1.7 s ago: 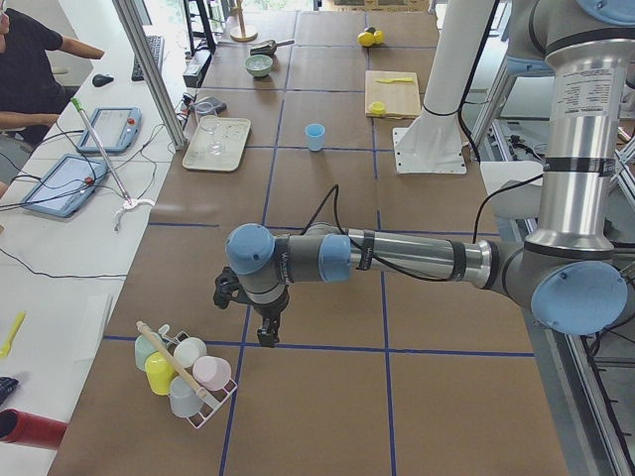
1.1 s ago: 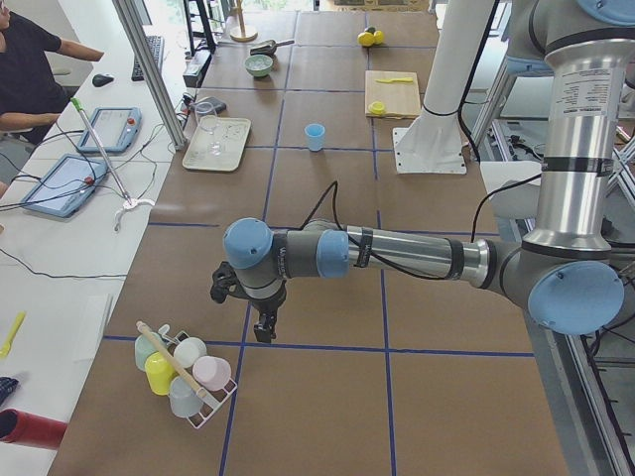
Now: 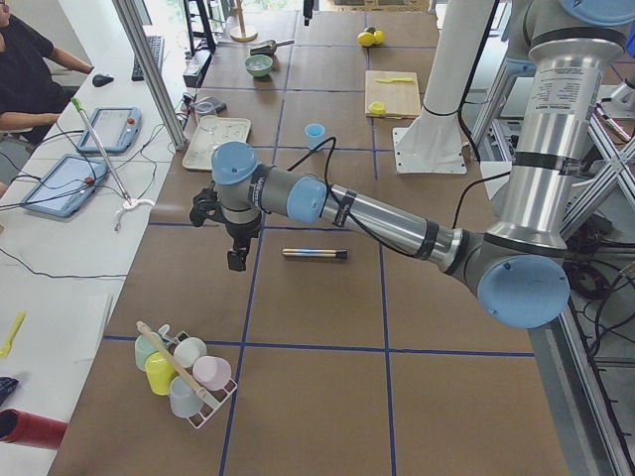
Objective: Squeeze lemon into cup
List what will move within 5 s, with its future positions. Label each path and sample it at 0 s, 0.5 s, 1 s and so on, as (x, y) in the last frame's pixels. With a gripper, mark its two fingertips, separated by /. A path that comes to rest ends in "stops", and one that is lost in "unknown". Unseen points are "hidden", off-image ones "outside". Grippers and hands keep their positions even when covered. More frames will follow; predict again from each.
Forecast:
robot's left gripper: (242, 264)/(254, 235) (249, 247)/(258, 220) (259, 234)/(267, 208) (268, 225)/(274, 200) stops
robot's right gripper: (308, 37)/(311, 30) (326, 61)/(330, 54) (349, 87)/(352, 78) (368, 102)/(369, 93) (378, 114)/(378, 104) (379, 115)/(379, 105) (377, 115)/(378, 104) stops

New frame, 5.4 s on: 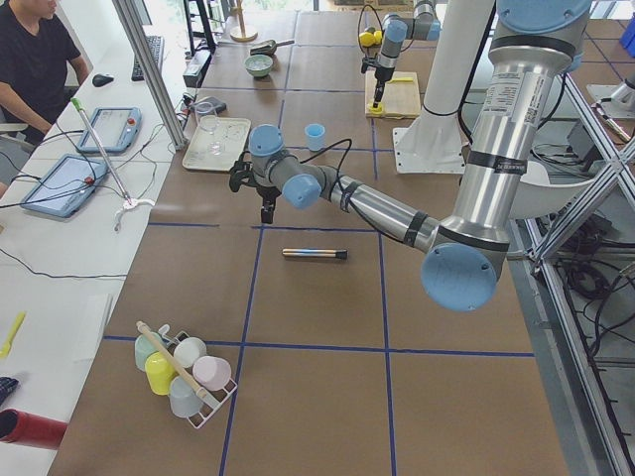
yellow lemon slice: (376, 106) (376, 105) (375, 104) (369, 95) (353, 100) (336, 106) (323, 112) (318, 119) (315, 123) hidden hidden
robot's left gripper: (269, 222)/(274, 197) (269, 222)/(274, 197) (269, 222)/(274, 197) (269, 222)/(274, 197) (269, 222)/(274, 197) (269, 223)/(274, 198) (268, 223)/(274, 199) (268, 223)/(274, 199) (269, 224)/(274, 199) (269, 227)/(274, 202) (280, 239)/(286, 216)
robot's right gripper: (374, 109)/(374, 102) (374, 108)/(374, 102) (374, 106)/(374, 100) (366, 99)/(368, 94) (353, 95)/(355, 91) (333, 106)/(336, 101) (315, 119)/(318, 114) (309, 126)/(313, 121) (310, 127)/(314, 120) (309, 125)/(315, 115) (304, 105)/(309, 94)

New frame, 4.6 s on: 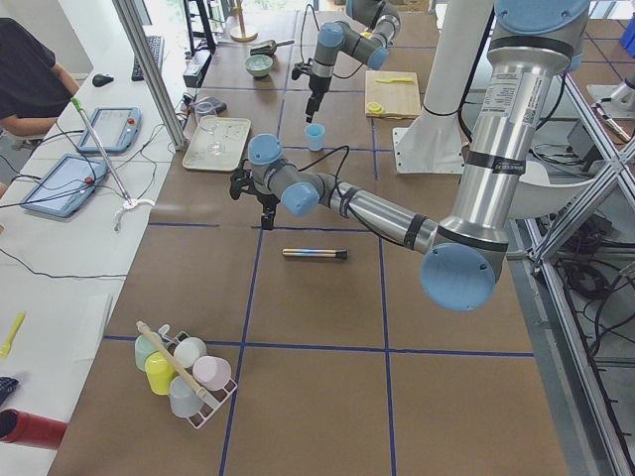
steel muddler with black tip: (315, 254) (315, 254) (315, 254) (315, 254) (315, 254) (315, 254) (309, 245) (302, 236) (295, 225) (275, 183) (255, 140)
robot's left gripper: (270, 228)/(275, 203) (281, 241)/(287, 218) (291, 255)/(296, 232) (300, 259)/(305, 237) (302, 261)/(305, 239) (302, 267)/(305, 245) (303, 264)/(304, 250) (304, 254)/(305, 247) (282, 230)/(283, 223) (241, 194)/(244, 189) (231, 136)/(235, 130)
robot's right gripper: (309, 124)/(315, 114) (303, 102)/(308, 91) (292, 75)/(295, 64) (287, 60)/(290, 50) (287, 58)/(289, 48) (287, 57)/(289, 48) (287, 57)/(289, 47) (286, 55)/(288, 45) (288, 51)/(290, 41) (296, 37)/(296, 28) (303, 27)/(302, 18)

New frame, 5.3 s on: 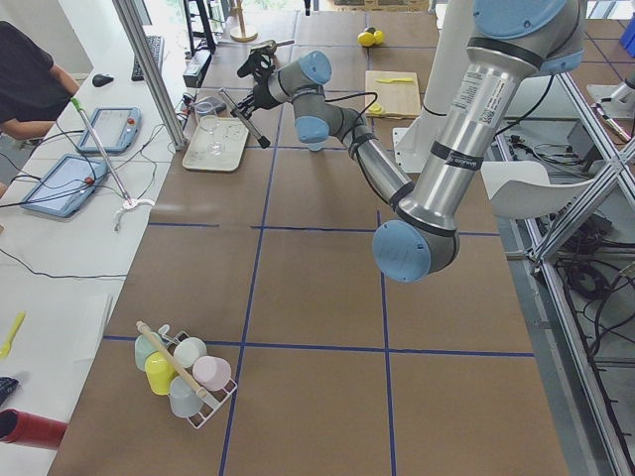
steel muddler with black tip: (244, 118) (258, 103) (272, 89) (290, 84) (312, 93) (313, 95) (314, 98) (314, 101) (313, 104) stops
robot's left gripper: (232, 117)/(236, 111) (243, 88)/(249, 82) (258, 75)/(264, 69) (279, 78)/(283, 72) (306, 89)/(309, 84) (311, 86)/(314, 82) (309, 91)/(312, 87) (308, 96)/(310, 91) stops
robot's right gripper: (306, 20)/(305, 12) (312, 8)/(311, 1) (309, 4)/outside stops

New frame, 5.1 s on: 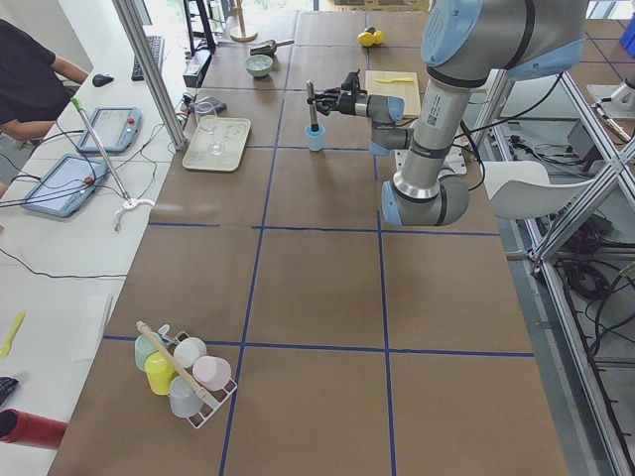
steel muddler with black tip: (313, 108) (313, 110) (313, 112) (314, 110) (314, 94) (307, 88) (300, 81) (306, 85) (316, 92) (324, 106) (330, 127)
robot's left gripper: (307, 101)/(310, 97) (306, 107)/(309, 103) (306, 113)/(309, 109) (308, 104)/(311, 99) (308, 84)/(312, 80) (301, 63)/(305, 60) (293, 69)/(298, 67) (297, 89)/(302, 87) (304, 99)/(309, 96) (320, 84)/(326, 80) (327, 109)/(332, 103)

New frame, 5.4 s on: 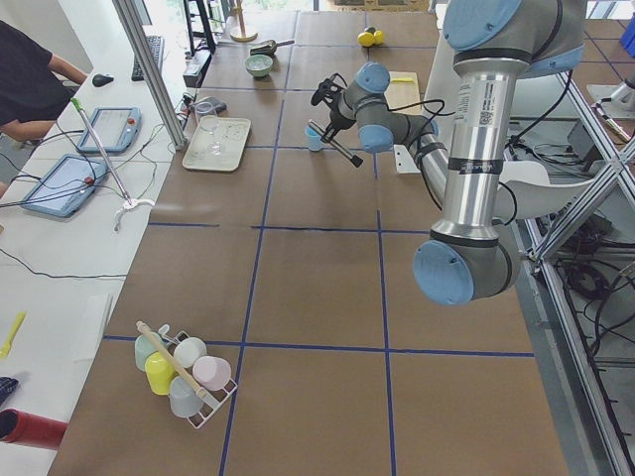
steel muddler with black tip: (335, 144) (328, 169) (321, 195) (312, 220) (304, 238) (303, 244) (301, 249) (301, 253) stops
robot's left gripper: (323, 140)/(327, 134) (306, 179)/(309, 173) (307, 205)/(308, 199) (299, 224)/(301, 218) (291, 245)/(293, 239) (289, 254)/(290, 248) (289, 256)/(290, 250) (288, 261)/(291, 246) (279, 254)/(283, 234) (257, 240)/(265, 220) (246, 267)/(260, 241)

